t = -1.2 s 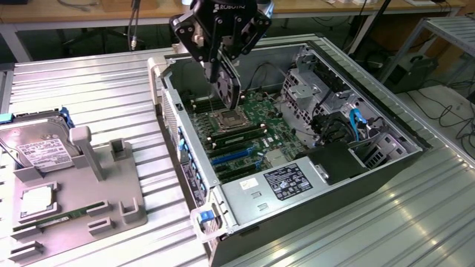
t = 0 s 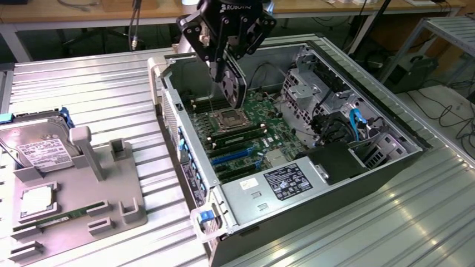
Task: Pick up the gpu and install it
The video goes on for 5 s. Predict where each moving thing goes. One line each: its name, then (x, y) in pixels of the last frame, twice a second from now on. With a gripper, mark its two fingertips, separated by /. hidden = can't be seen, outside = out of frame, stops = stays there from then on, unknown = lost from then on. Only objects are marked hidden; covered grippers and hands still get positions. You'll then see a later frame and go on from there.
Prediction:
green graphics card with fan: (225, 72) (227, 72) (228, 72) (230, 71) (232, 71) (237, 71) (242, 70) (248, 70) (253, 69) (259, 69) (264, 68)
gripper: (228, 76)/(218, 79) (230, 76)/(219, 78) (232, 76)/(221, 78) (234, 76)/(223, 78) (236, 76)/(225, 78) (238, 76)/(228, 78) (245, 75)/(235, 77) (250, 74)/(241, 76) (256, 74)/(246, 75) (261, 73)/(251, 75) (266, 72)/(256, 74)

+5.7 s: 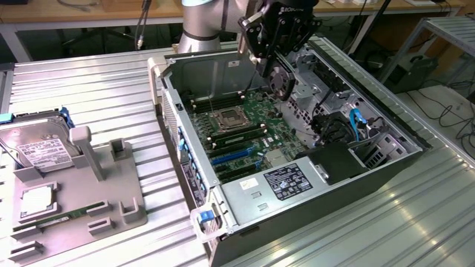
green graphics card with fan: (272, 67) (276, 66) (280, 65) stops
gripper: (272, 72)/(263, 74) (277, 71)/(268, 73) (282, 71)/(273, 73) (285, 70)/(277, 72) stops

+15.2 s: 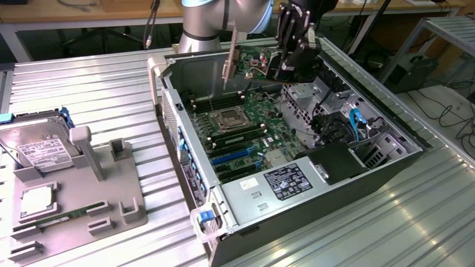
green graphics card with fan: (272, 64) (272, 65) (272, 65) (273, 66) (273, 67) (273, 68) (273, 69) (271, 71) (270, 73) stops
gripper: (279, 71)/(281, 78) (278, 71)/(281, 78) (277, 72)/(281, 78) (276, 72)/(281, 79) (276, 72)/(281, 79) (275, 73)/(280, 79) (274, 73)/(280, 80) (273, 74)/(279, 80) (271, 75)/(277, 82) (269, 79)/(275, 86) (269, 82)/(275, 88)

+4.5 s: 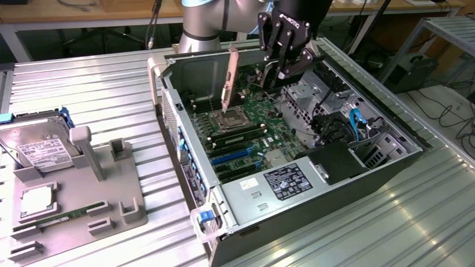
green graphics card with fan: (269, 76) (268, 77) (268, 78) (268, 79) (268, 80) (267, 82) (267, 83) (266, 85) (265, 87) (264, 89) (263, 91)
gripper: (269, 79)/(275, 86) (269, 82)/(275, 88) (269, 83)/(274, 89) (268, 84)/(274, 90) (268, 84)/(274, 91) (268, 85)/(274, 92) (267, 86)/(273, 93) (267, 88)/(273, 94) (266, 90)/(272, 97) (265, 93)/(271, 99) (265, 94)/(271, 100)

